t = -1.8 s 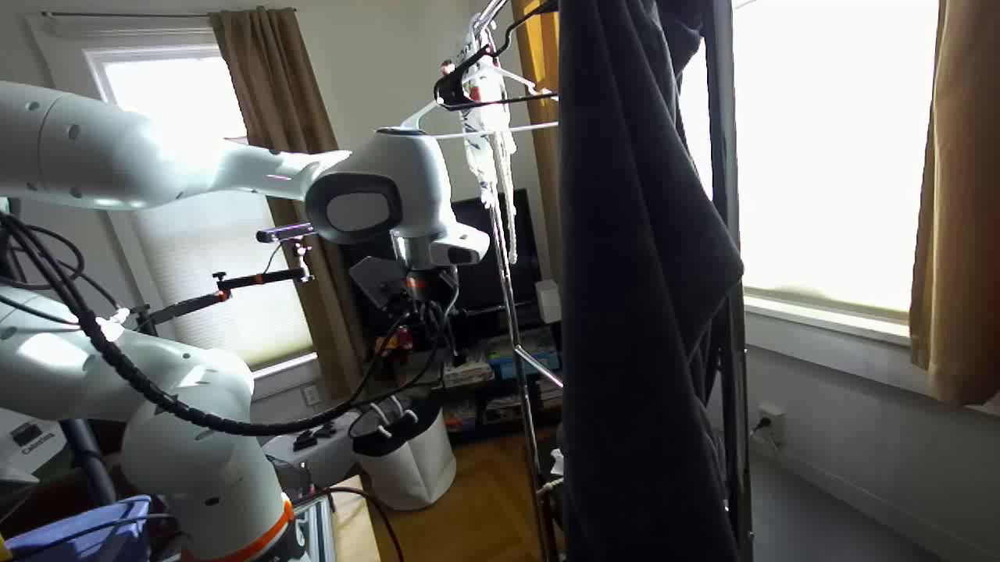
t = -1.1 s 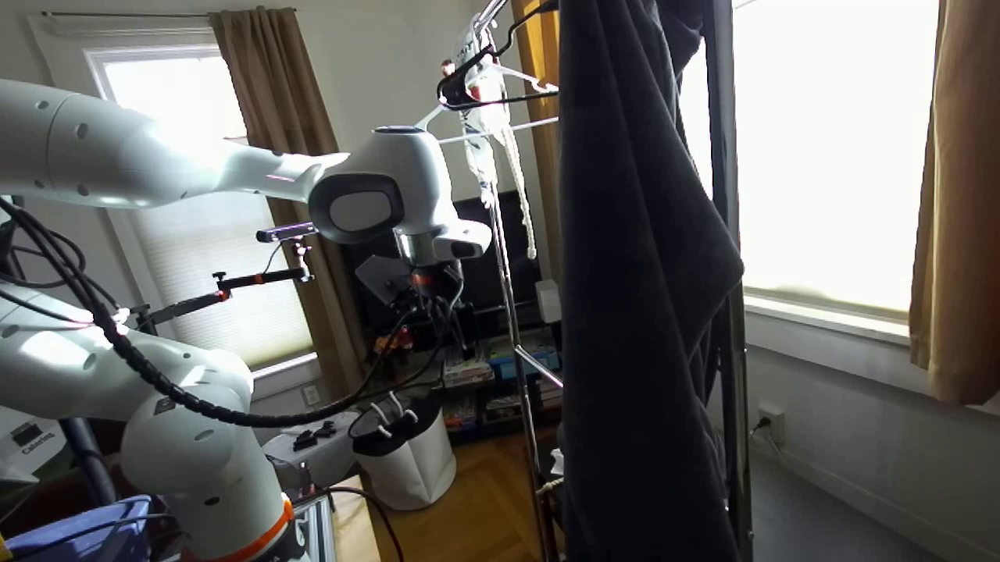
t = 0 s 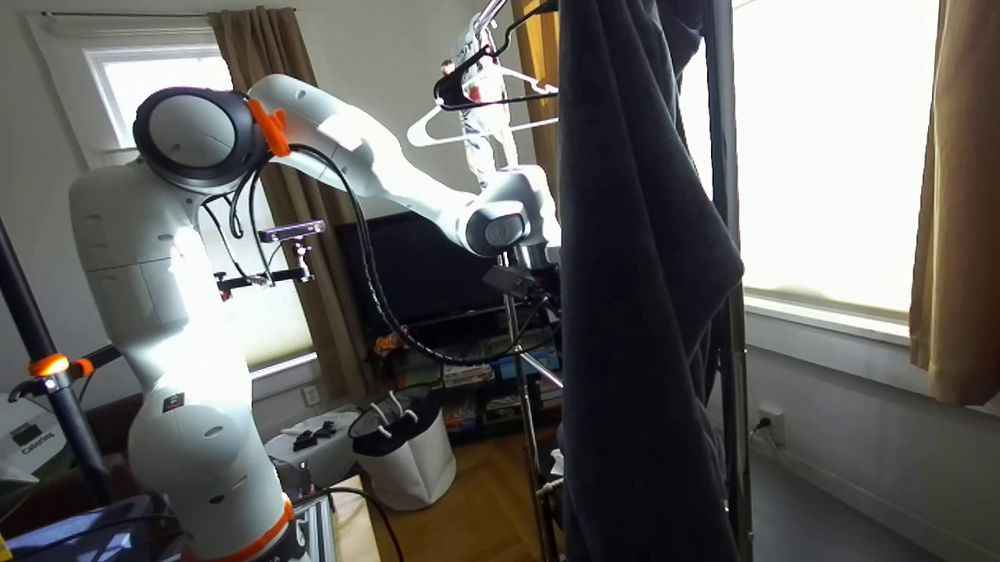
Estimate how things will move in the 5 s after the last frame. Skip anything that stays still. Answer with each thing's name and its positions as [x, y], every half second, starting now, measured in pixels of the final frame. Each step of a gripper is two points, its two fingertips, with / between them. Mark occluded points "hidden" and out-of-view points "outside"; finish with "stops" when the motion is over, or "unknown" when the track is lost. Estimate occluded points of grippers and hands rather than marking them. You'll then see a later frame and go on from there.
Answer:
gripper: [573, 340]/[547, 327] [583, 343]/[556, 331] [624, 368]/[595, 356] [640, 396]/[611, 382] [640, 419]/[612, 402] [646, 454]/[619, 431] [634, 466]/[608, 442] [636, 467]/[610, 443] [636, 472]/[615, 453] [636, 481]/[618, 464] [633, 487]/[617, 470]

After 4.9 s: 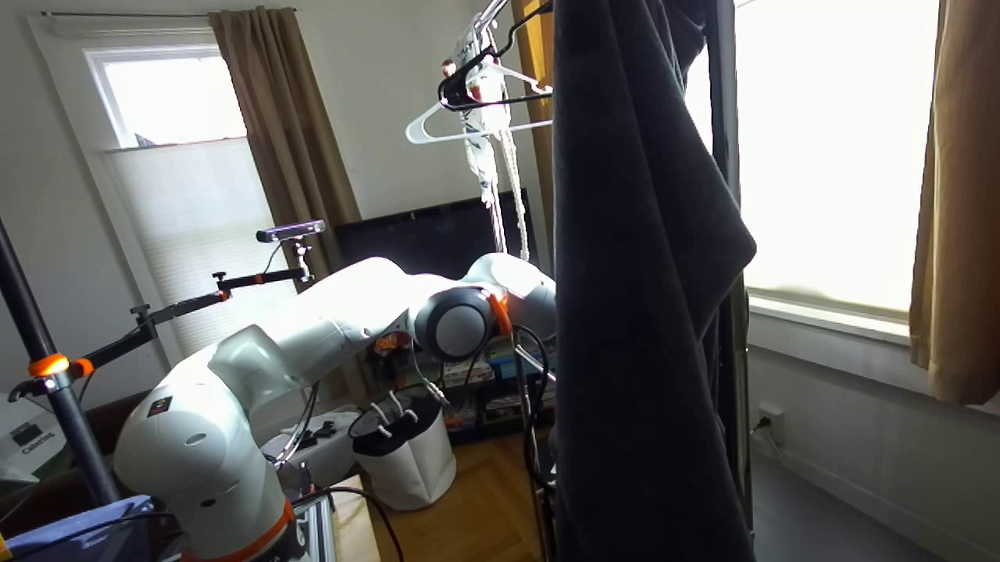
gripper: [634, 486]/[617, 469] [631, 487]/[618, 473] [632, 486]/[619, 473] [632, 483]/[623, 475] [638, 432]/[629, 424] [636, 366]/[626, 361] [638, 324]/[627, 320] [618, 307]/[608, 303] [600, 297]/[589, 294] [599, 300]/[588, 297] [584, 284]/[571, 285]

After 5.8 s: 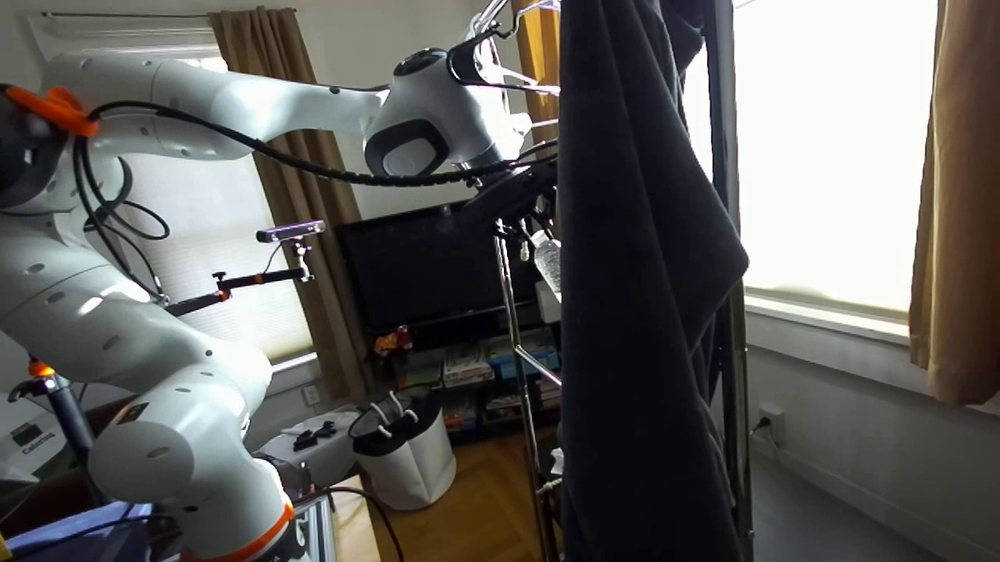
clear plastic water bottle: [561, 279] [555, 312] [542, 314] [558, 306] [538, 333] [541, 321] [556, 306] [565, 306] [563, 311] [564, 319] [607, 353]
dark gray bathrobe: [647, 281] [647, 281] [647, 281] [647, 281] [647, 281] [647, 281] [650, 282] [658, 284] [668, 286] [680, 289] [706, 298]
gripper: [549, 240]/[535, 248] [546, 264]/[530, 271] [531, 254]/[513, 260] [552, 244]/[535, 251] [537, 265]/[518, 269] [526, 260]/[507, 264] [549, 211]/[532, 220] [546, 224]/[529, 234] [534, 228]/[516, 238] [543, 218]/[525, 232] [579, 248]/[560, 263]

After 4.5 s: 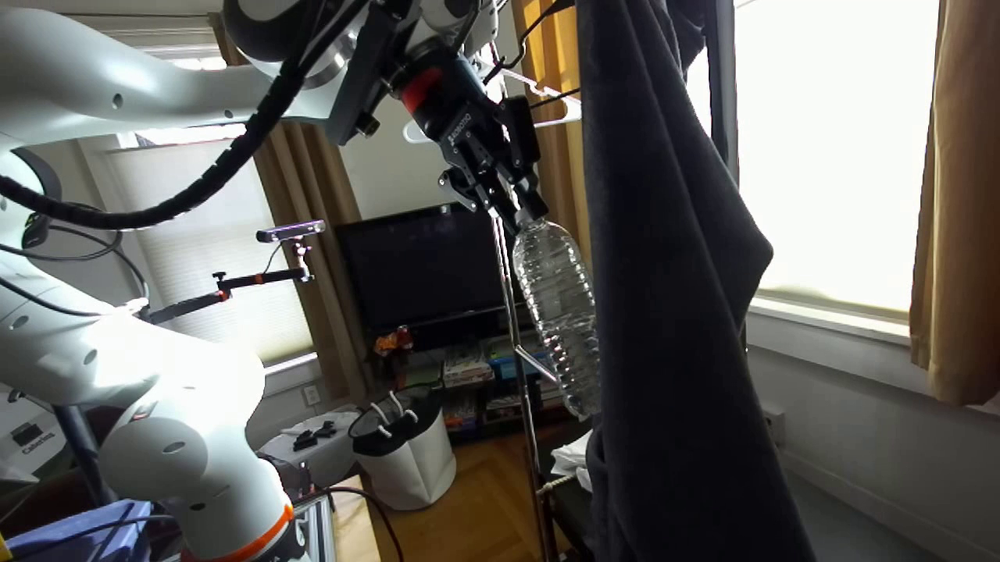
clear plastic water bottle: [561, 317] [604, 351] [638, 353] [662, 384] [680, 407] [659, 357] [611, 342] [598, 351] [609, 360] [621, 369] [582, 371]
dark gray bathrobe: [678, 289] [704, 297] [725, 303] [733, 304] [733, 304] [725, 303] [699, 296] [688, 293] [692, 294] [697, 295] [686, 291]
gripper: [541, 216]/[523, 231] [577, 246]/[558, 261] [603, 254]/[583, 270] [621, 263]/[601, 280] [643, 313]/[621, 326] [630, 245]/[610, 261] [572, 239]/[557, 250] [565, 250]/[553, 259] [583, 274]/[569, 281] [587, 264]/[573, 272] [541, 282]/[529, 288]

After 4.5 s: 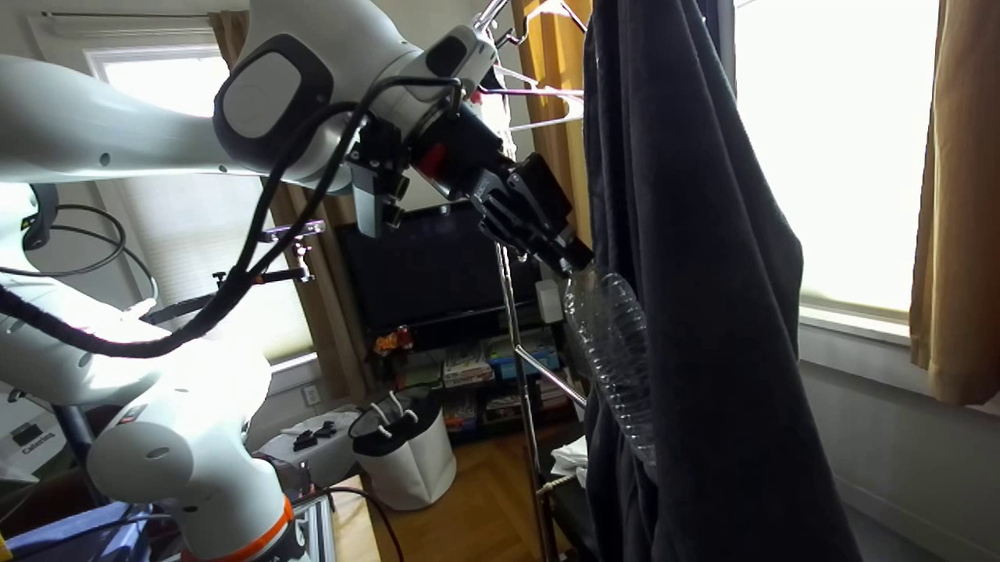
clear plastic water bottle: [622, 370] [579, 371] [536, 371] [518, 363] [518, 350] [525, 338] [562, 333] [574, 344] [582, 356] [598, 375] [648, 351]
dark gray bathrobe: [697, 295] [685, 291] [673, 287] [669, 286] [669, 286] [670, 286] [675, 287] [687, 291] [690, 292] [689, 292] [705, 295]
gripper: [587, 264]/[573, 272] [534, 280]/[523, 287] [484, 256]/[477, 266] [470, 280]/[463, 285] [445, 275]/[438, 276] [480, 249]/[472, 253] [519, 258]/[510, 263] [532, 249]/[525, 255] [535, 262]/[527, 268] [558, 285]/[548, 289] [602, 262]/[591, 268]

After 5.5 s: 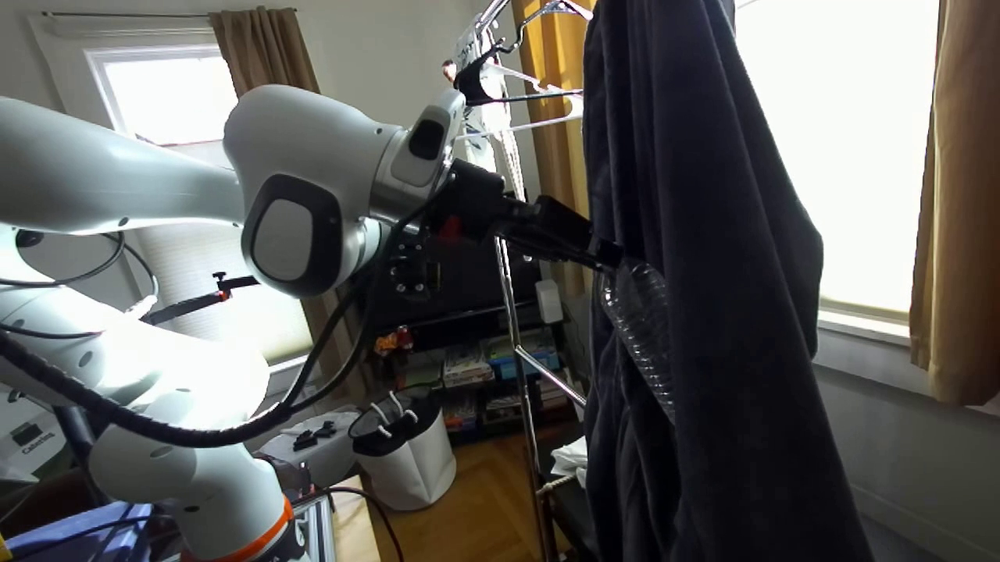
clear plastic water bottle: [659, 348] [703, 373] [750, 382] [734, 322] [708, 251] [711, 305] hidden hidden hidden [584, 403] [486, 429]
dark gray bathrobe: [705, 295] [722, 297] [737, 297] [730, 297] [719, 297] [713, 297] [701, 295] [687, 292] [677, 290] [669, 289] [655, 287]
gripper: [619, 259]/[607, 263] [671, 277]/[657, 282] [735, 299]/[718, 302] [717, 230]/[701, 233] [689, 153]/[674, 159] [709, 204]/[693, 208] [702, 274]/[686, 278] [684, 324]/[668, 324] [672, 338]/[654, 338] [591, 254]/[572, 261] [479, 313]/[469, 304]

